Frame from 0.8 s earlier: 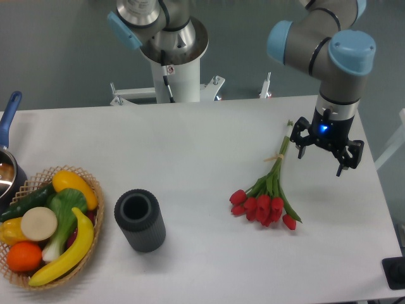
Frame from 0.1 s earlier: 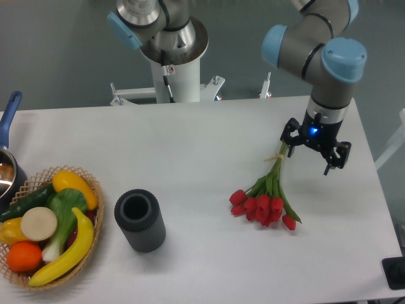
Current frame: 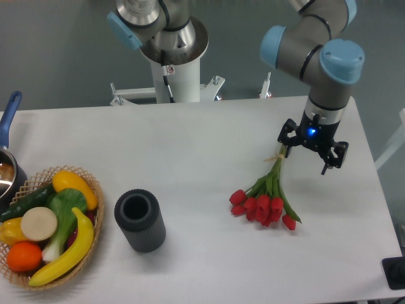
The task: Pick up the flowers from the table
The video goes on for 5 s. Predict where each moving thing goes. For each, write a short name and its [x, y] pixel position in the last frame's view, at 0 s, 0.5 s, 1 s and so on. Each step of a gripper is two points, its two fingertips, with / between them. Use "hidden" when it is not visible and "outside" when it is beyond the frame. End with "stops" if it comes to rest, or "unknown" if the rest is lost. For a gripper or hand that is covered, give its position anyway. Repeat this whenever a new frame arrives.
red tulip bouquet: [269, 188] [269, 188] [269, 188] [269, 188] [269, 188] [269, 188] [271, 188] [273, 188] [276, 182] [272, 172] [256, 158]
gripper: [321, 171]/[288, 155] [307, 169]/[274, 156] [292, 170]/[261, 156] [286, 179]/[256, 165] [288, 184]/[259, 171] [288, 186]/[259, 173] [282, 186]/[263, 177] [279, 182]/[272, 179] [291, 175]/[283, 173] [280, 166]/[270, 163] [259, 162]/[248, 157]

